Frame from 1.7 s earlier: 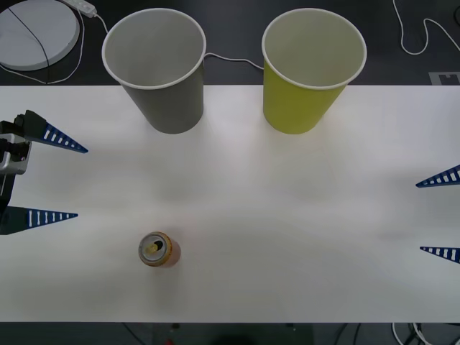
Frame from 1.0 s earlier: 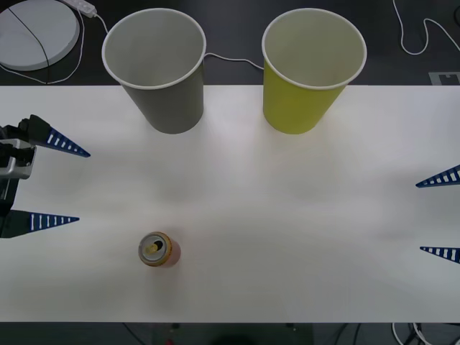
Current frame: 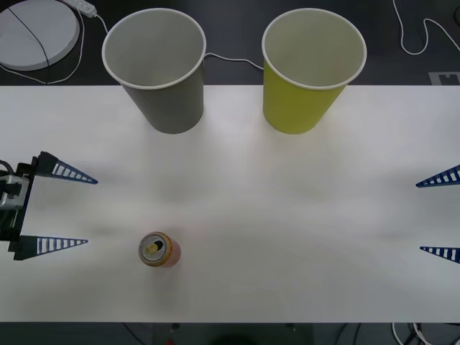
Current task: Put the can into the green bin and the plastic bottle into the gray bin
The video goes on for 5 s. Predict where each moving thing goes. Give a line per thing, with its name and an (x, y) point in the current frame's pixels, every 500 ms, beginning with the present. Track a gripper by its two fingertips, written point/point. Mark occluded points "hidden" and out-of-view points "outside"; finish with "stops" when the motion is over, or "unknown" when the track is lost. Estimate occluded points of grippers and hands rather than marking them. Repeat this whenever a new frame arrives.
red and gold soda can: (160, 249) (160, 249) (160, 249) (160, 249) (160, 249) (160, 250) (160, 250) (166, 242) (154, 227) (127, 207) (113, 173)
robot's left gripper: (86, 240)/(97, 185) (92, 261)/(103, 207) (107, 274)/(114, 221) (130, 281)/(133, 229) (160, 278)/(157, 228) (180, 274)/(174, 226) (183, 267)/(179, 232) (182, 251)/(181, 239) (172, 236)/(171, 225) (149, 216)/(148, 204) (125, 194)/(123, 182)

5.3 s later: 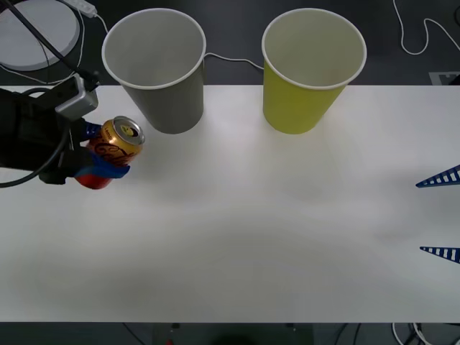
red and gold soda can: (110, 152) (160, 108) (220, 60) (281, 31) (322, 10) (339, 2) (332, 29) (314, 69) (301, 80) stops
robot's left gripper: (127, 166)/(124, 155) (168, 125)/(165, 113) (230, 78)/(226, 66) (286, 45)/(280, 33) (337, 5)/outside (353, 6)/outside (362, 11)/outside (375, 19)/outside (338, 10)/outside (266, 29)/outside (195, 87)/(187, 38)

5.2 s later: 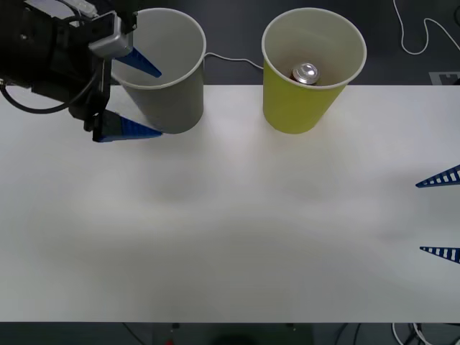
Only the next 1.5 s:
robot's left gripper: (170, 119)/(168, 66) (127, 183)/(134, 127) (103, 204)/(113, 150) (86, 219)/(100, 162)

